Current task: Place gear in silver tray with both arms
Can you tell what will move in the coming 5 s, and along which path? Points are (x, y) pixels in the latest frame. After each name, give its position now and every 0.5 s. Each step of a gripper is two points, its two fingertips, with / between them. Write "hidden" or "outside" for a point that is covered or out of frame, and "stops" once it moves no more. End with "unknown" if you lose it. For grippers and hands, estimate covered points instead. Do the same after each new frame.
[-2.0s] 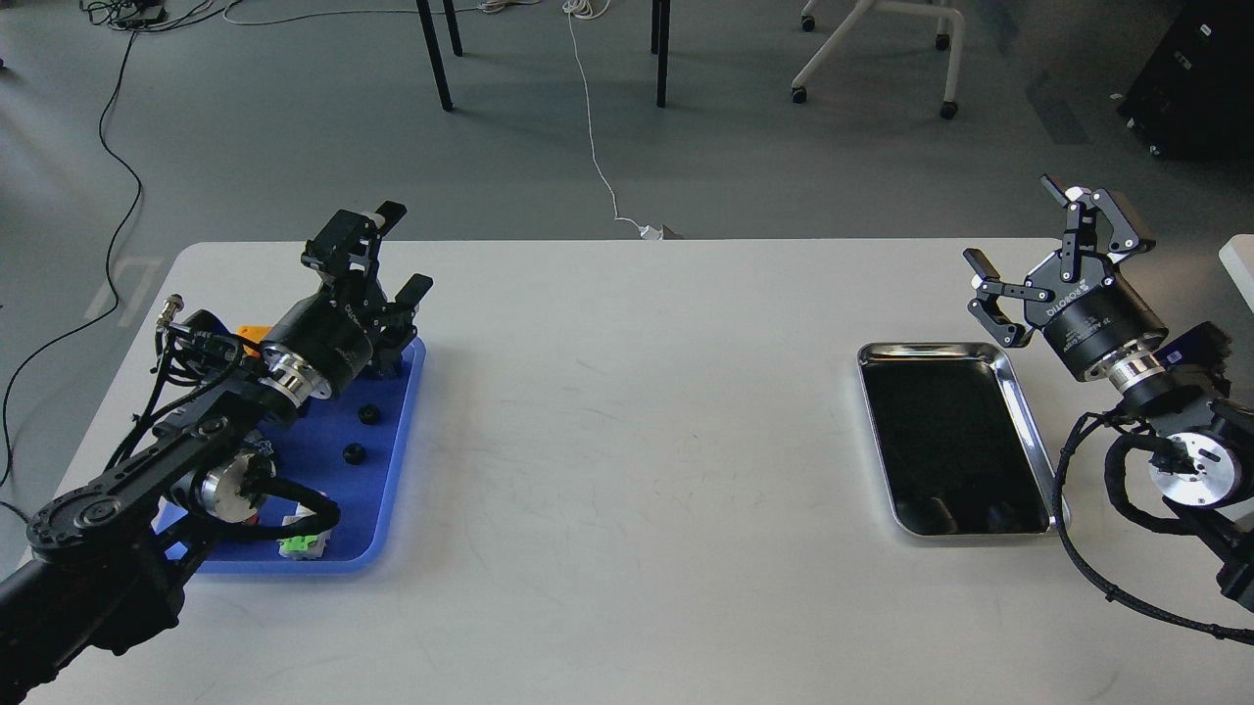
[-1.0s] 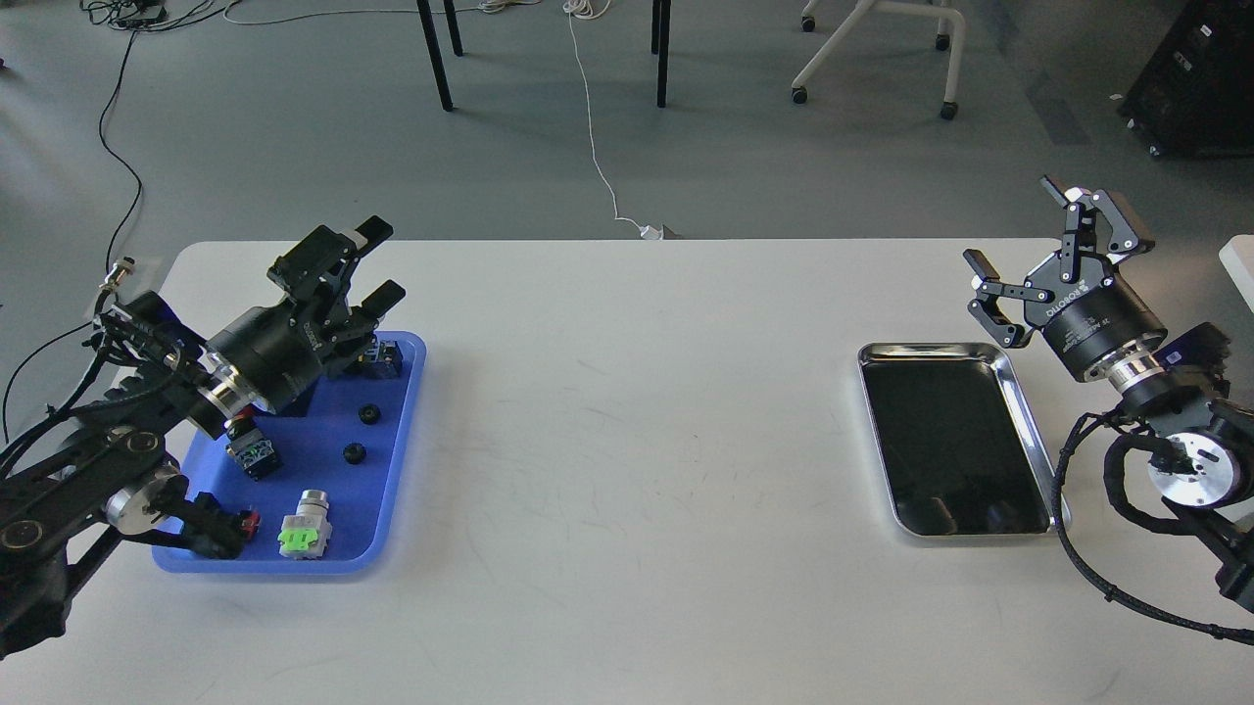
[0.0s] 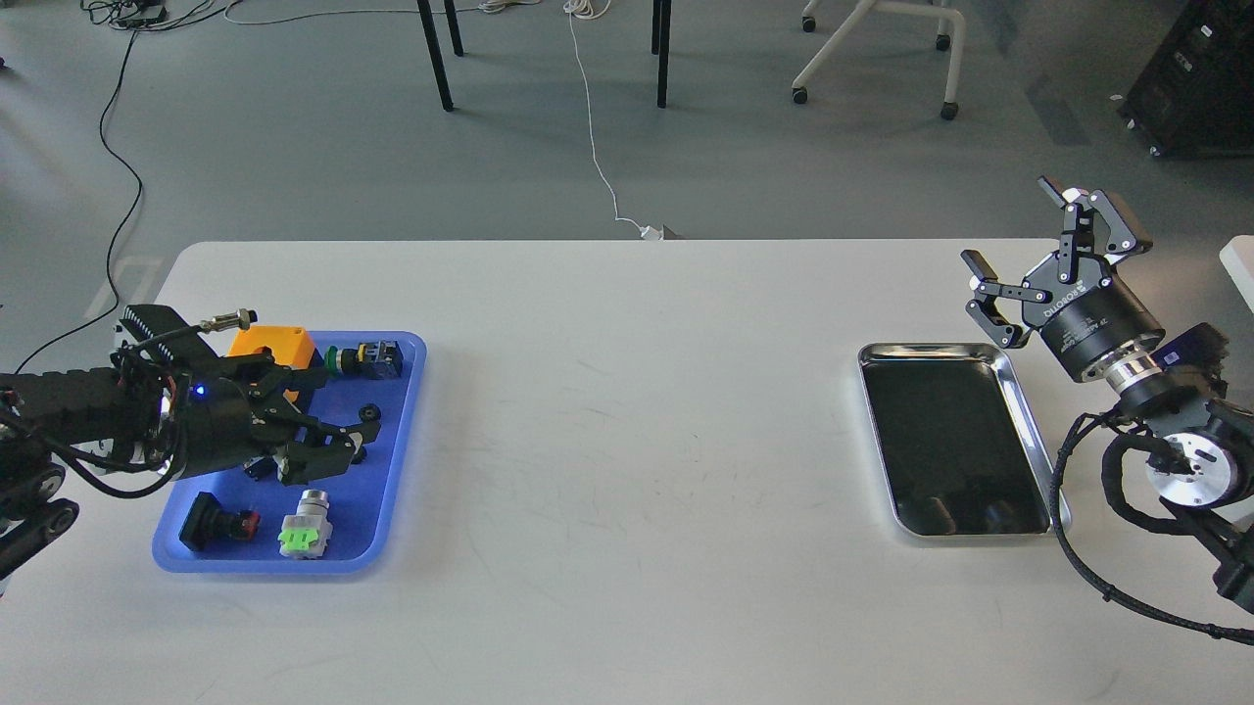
small black gear: (355, 452) (355, 452) (355, 452) (355, 452) (355, 452) (355, 452) (357, 452) (357, 435) (421, 378) (558, 379) (665, 410)
robot's left gripper: (377, 429)/(331, 385) (373, 452)/(333, 416) (364, 459)/(326, 428) (358, 460)/(330, 438) (360, 456)/(332, 433) (363, 455)/(341, 438) (362, 452)/(351, 443) (361, 441)/(350, 432) (421, 376)/(412, 365) (567, 381)/(561, 367) (678, 411)/(672, 397)
robot's right gripper: (1041, 181)/(969, 248) (1045, 177)/(972, 245) (1046, 177)/(973, 245) (1048, 176)/(976, 243) (1049, 176)/(976, 243) (1049, 177)/(976, 244) (1050, 178)/(977, 245) (1049, 178)/(976, 245) (1053, 174)/(979, 241) (1063, 168)/(988, 236) (1071, 168)/(995, 235)

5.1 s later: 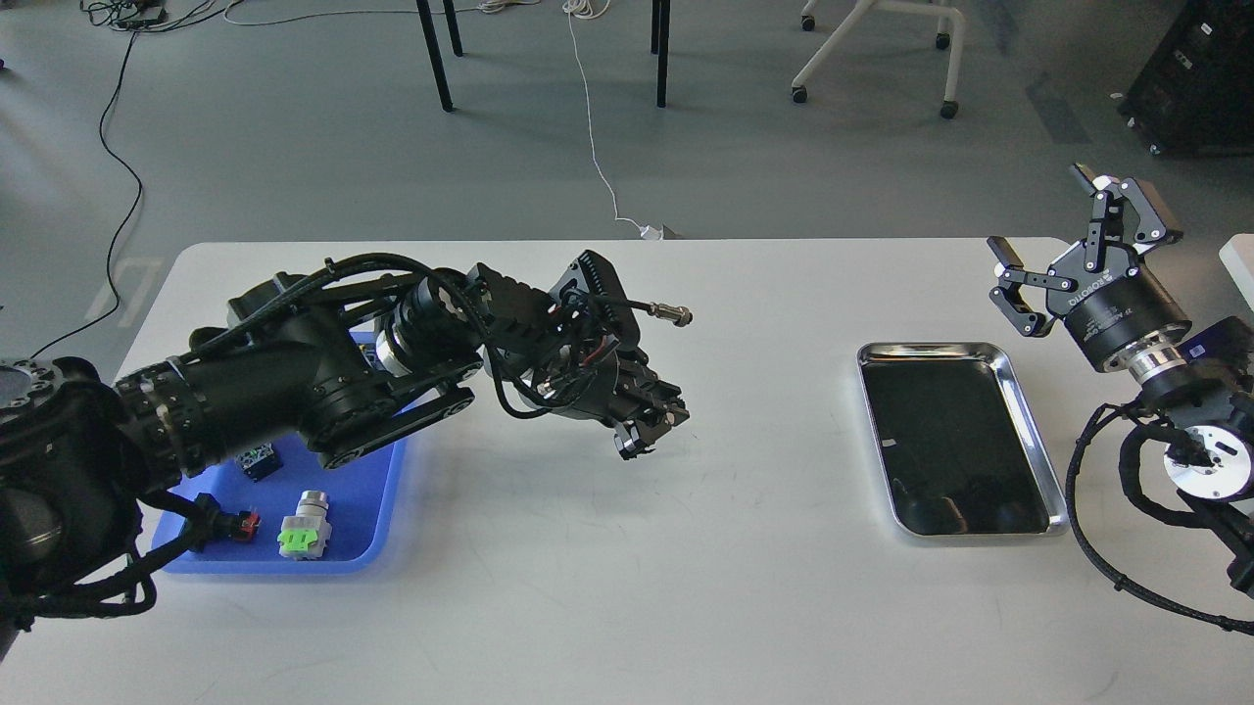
small black gear: (676, 413) (709, 437) (703, 453) (699, 479) stops
robot's left gripper: (686, 420)/(680, 405) (715, 439)/(709, 424) (703, 451)/(698, 436) (706, 487)/(701, 470) (706, 505)/(693, 460) (832, 412)/(785, 352) (588, 187)/(573, 236) (323, 167)/(370, 231) (276, 163)/(341, 227) stops
robot's right gripper: (1073, 167)/(996, 234) (1077, 164)/(1000, 231) (1080, 166)/(1003, 232) (1080, 166)/(1003, 233) (1080, 167)/(1003, 233) (1080, 166)/(1003, 233) (1075, 159)/(1000, 227) (932, 155)/(909, 227) (730, 397)/(775, 361) (677, 500)/(698, 434) (674, 504)/(688, 455)

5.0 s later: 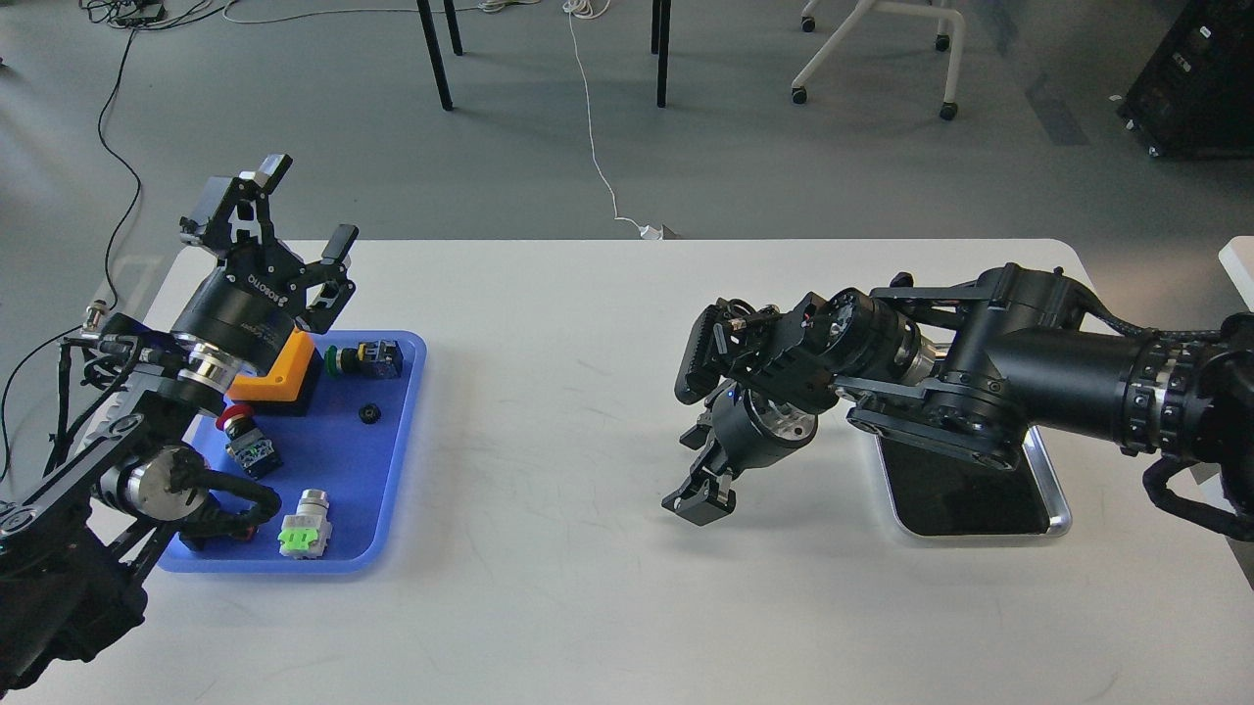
small black gear: (696, 484) (696, 484) (696, 484) (696, 484) (752, 459) (848, 422) (943, 384) (967, 407) (962, 433) stops
robot's left gripper: (280, 162)/(346, 226) (277, 157)/(345, 221) (277, 156)/(345, 221) (273, 154)/(341, 218) (273, 153)/(342, 218) (273, 153)/(342, 217) (280, 155)/(349, 219) (281, 154)/(350, 218) (281, 153)/(350, 217) (283, 152)/(351, 217) (478, 231)/(479, 277)
robot's right gripper: (674, 504)/(688, 455) (677, 508)/(689, 461) (685, 504)/(697, 462) (693, 500)/(699, 474) (694, 493)/(696, 483) (752, 400)/(756, 390) (937, 359)/(943, 350) (967, 421)/(977, 409) (953, 442)/(994, 395) (835, 253)/(888, 251) (859, 153)/(834, 228)

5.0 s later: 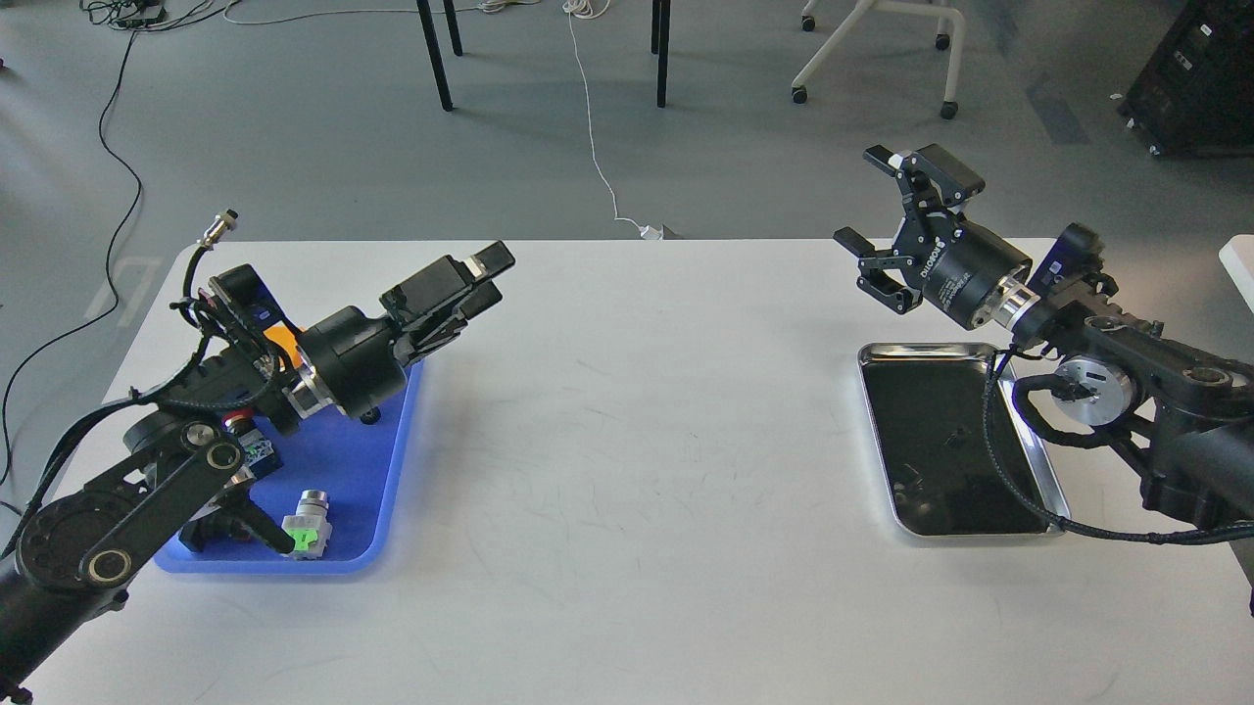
small black gear: (368, 415) hidden (368, 415) (368, 415) (368, 415) (368, 415) (368, 415) (366, 415) (362, 415) (364, 380) (501, 381)
robot's left gripper: (468, 224)/(473, 272) (502, 385)/(459, 333) (394, 404)/(365, 365) (373, 424)/(343, 387) (374, 425)/(344, 391) (384, 425)/(359, 396) (381, 423)/(365, 405) (374, 428)/(365, 417) (366, 426)/(361, 421) (364, 388)/(359, 382) (528, 326)/(525, 318)
robot's right gripper: (856, 153)/(833, 228) (889, 184)/(856, 255) (887, 187)/(854, 258) (888, 185)/(855, 256) (891, 202)/(858, 272) stops

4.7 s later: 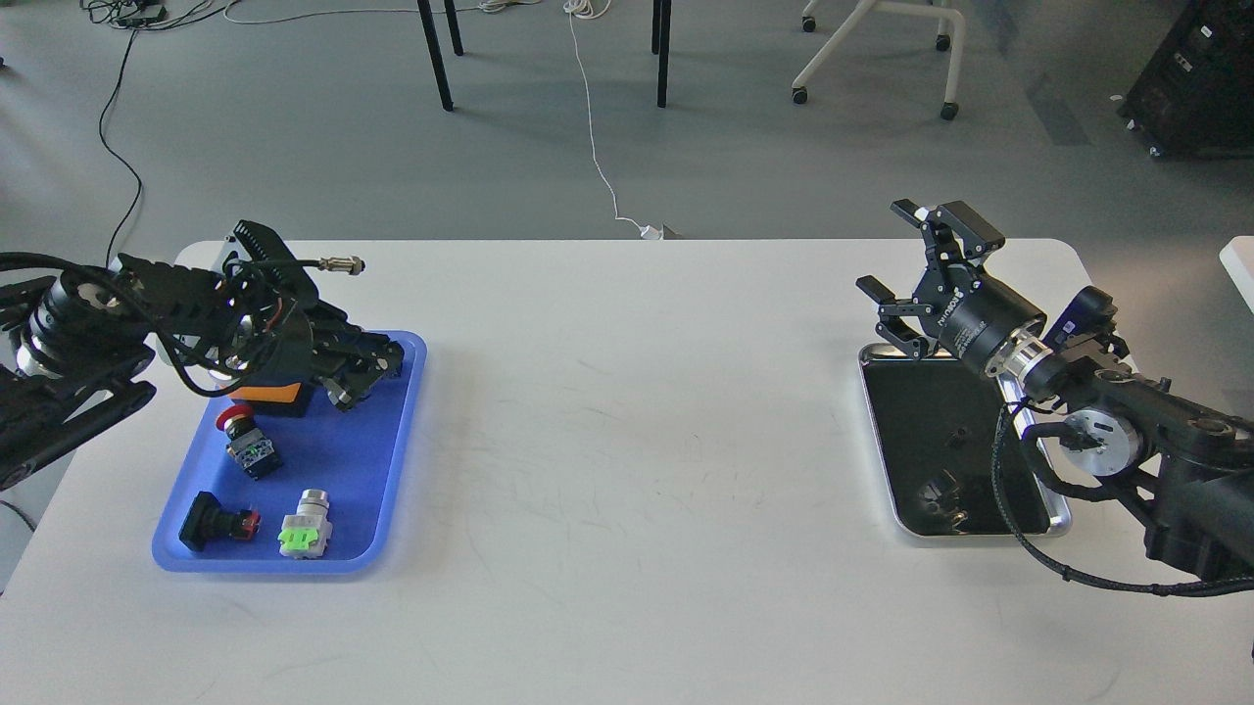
small black gear: (390, 356) (549, 391) (656, 455) (684, 508) (693, 516) (699, 535) stops
robot's left gripper: (386, 364)/(381, 358) (587, 347)/(584, 339) (662, 487)/(660, 478) (683, 513)/(682, 503) (702, 532)/(691, 463) (696, 244)/(645, 215) (376, 80)/(393, 147) (217, 121)/(291, 186) (239, 135)/(312, 200) (238, 136)/(311, 200) (228, 130)/(303, 194)
robot's right gripper: (895, 207)/(862, 277) (897, 205)/(864, 275) (901, 204)/(868, 274) (903, 204)/(870, 274) (906, 204)/(872, 274) (899, 181)/(867, 254) (728, 206)/(753, 256) (695, 469)/(732, 413) (727, 551)/(737, 475) (704, 572)/(707, 513) (702, 581)/(703, 533)

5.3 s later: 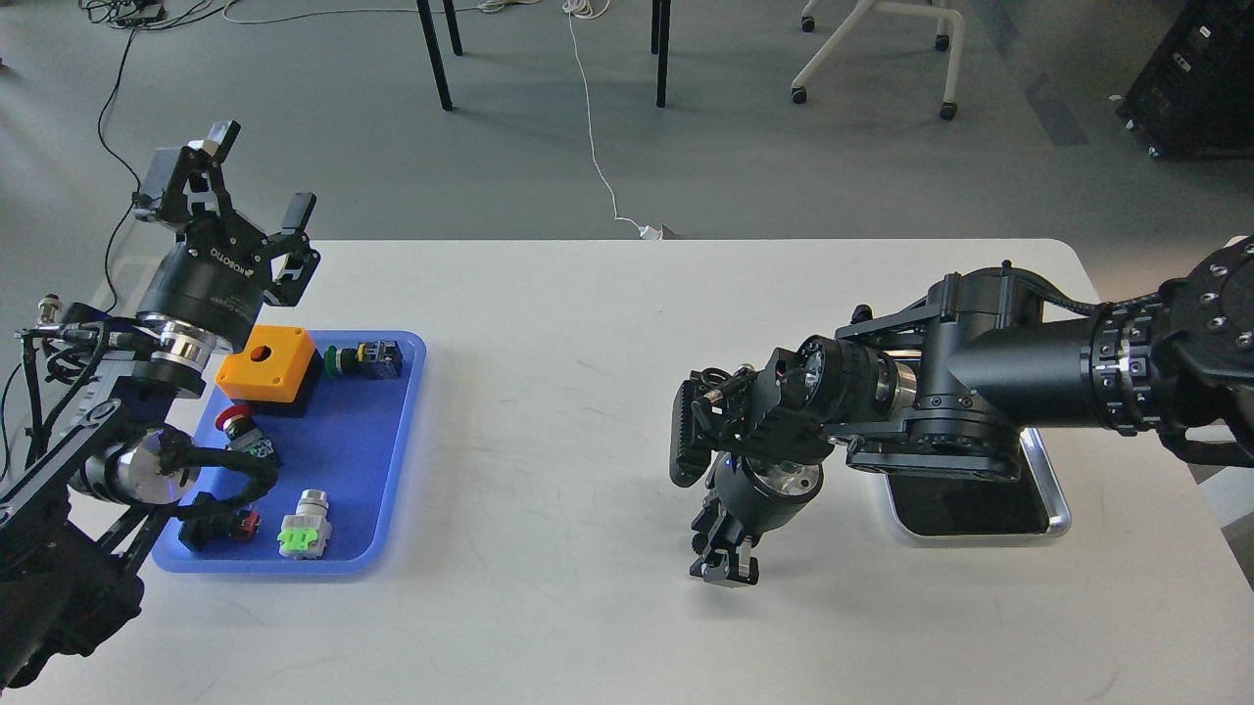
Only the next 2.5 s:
small black gear: (701, 542) (701, 542) (774, 409) (916, 423) (950, 477) (952, 484)
robot's right gripper: (703, 573)/(704, 538) (703, 555)/(703, 544) (766, 420)/(769, 410) (922, 431)/(927, 422) (942, 499)/(965, 462) (887, 400)/(935, 358)

